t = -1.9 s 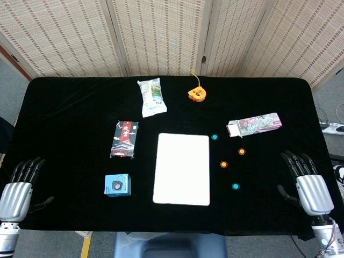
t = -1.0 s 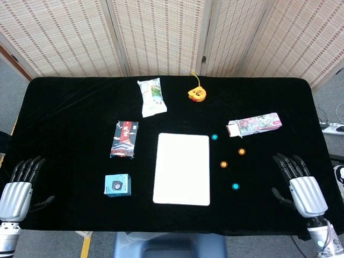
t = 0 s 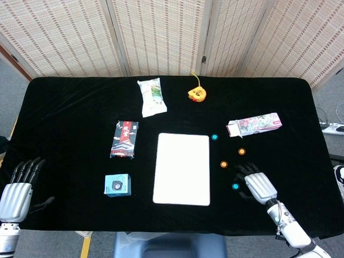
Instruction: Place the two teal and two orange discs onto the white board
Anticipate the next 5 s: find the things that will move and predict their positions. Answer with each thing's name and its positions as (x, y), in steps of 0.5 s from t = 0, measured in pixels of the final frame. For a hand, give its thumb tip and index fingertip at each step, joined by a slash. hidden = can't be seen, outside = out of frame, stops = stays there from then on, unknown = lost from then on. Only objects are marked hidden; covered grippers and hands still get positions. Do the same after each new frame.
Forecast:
teal disc: (235, 187) (235, 187) (230, 186) (207, 186) (184, 187) stops
teal disc: (214, 137) (214, 137) (214, 137) (214, 137) (214, 137) (214, 137) (214, 137) (214, 137) (214, 137) (209, 143) (199, 176)
right hand: (240, 192)/(234, 180) (238, 191)/(234, 181) (231, 190)/(228, 181) (209, 190)/(204, 182) (192, 184)/(184, 172) (206, 163)/(197, 145) (220, 145)/(215, 134) (218, 142)/(215, 133) (215, 141)/(212, 133) (211, 148)/(207, 139) (202, 181)/(195, 173)

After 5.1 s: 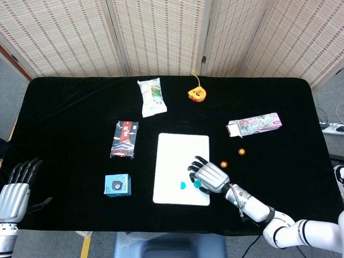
orange disc: (224, 164) (224, 164) (224, 164) hidden (223, 165) (222, 165) (200, 167) (182, 167) stops
right hand: (200, 188)/(193, 181) (196, 190)/(189, 183) (202, 182)/(192, 170) (217, 169)/(210, 156) (224, 168)/(219, 159) (224, 169)/(219, 161) (202, 171)/(197, 163) (184, 171)/(179, 164) (183, 170)/(173, 157) (209, 159)/(200, 143) (240, 156)/(236, 145)

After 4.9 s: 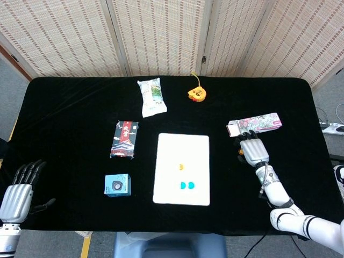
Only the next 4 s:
orange disc: (242, 152) (242, 152) (240, 152) (225, 156) (193, 162) (189, 165) stops
right hand: (239, 156)/(235, 145) (242, 156)/(240, 147) (242, 156)/(239, 148) (228, 160)/(224, 152) (196, 167)/(191, 159) (193, 169)/(186, 161) (195, 168)/(187, 156) (218, 160)/(212, 142) (264, 164)/(264, 137)

